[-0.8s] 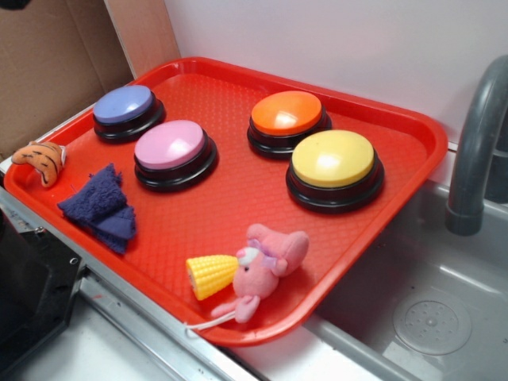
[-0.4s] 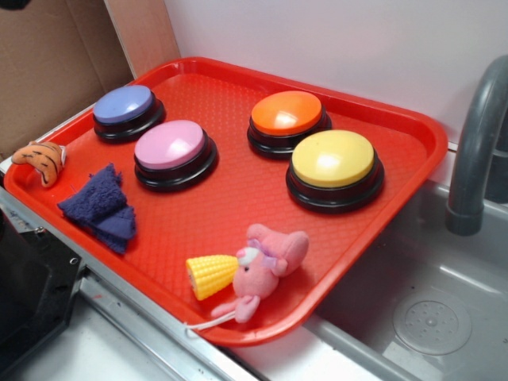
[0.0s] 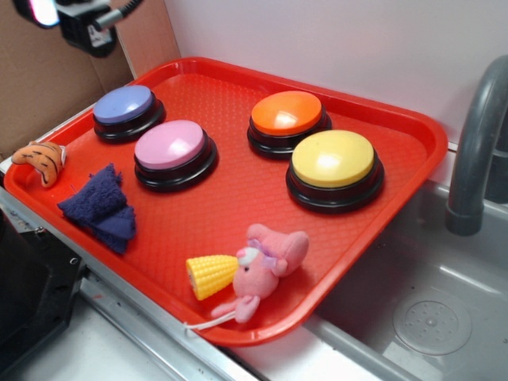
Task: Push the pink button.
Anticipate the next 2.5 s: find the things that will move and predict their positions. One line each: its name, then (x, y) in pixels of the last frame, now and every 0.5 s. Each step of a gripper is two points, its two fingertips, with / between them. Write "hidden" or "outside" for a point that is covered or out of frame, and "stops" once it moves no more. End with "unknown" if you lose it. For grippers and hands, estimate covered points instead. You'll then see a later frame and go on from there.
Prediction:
robot's right gripper: (54, 26)/(100, 46) (110, 83)/(153, 104) (114, 116)/(155, 132) (139, 125)/(181, 142) (104, 87)/(146, 108) (73, 58)/(121, 77)

